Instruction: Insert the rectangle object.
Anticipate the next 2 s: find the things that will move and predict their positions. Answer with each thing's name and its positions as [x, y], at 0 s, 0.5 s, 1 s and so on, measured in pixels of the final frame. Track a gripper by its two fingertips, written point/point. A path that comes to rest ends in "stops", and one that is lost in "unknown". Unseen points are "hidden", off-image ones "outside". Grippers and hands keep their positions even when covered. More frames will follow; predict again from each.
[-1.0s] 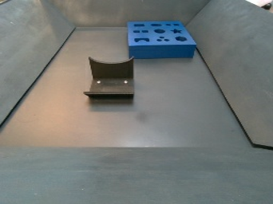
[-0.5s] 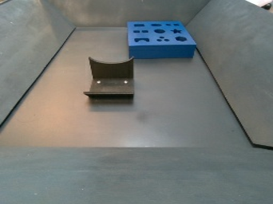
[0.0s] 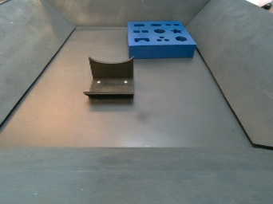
light blue rectangular block: hidden hidden [135, 5] [137, 9] [139, 14]
robot gripper: outside outside [128, 1]/[142, 1] [130, 5]/[144, 5] [133, 11]/[146, 11]

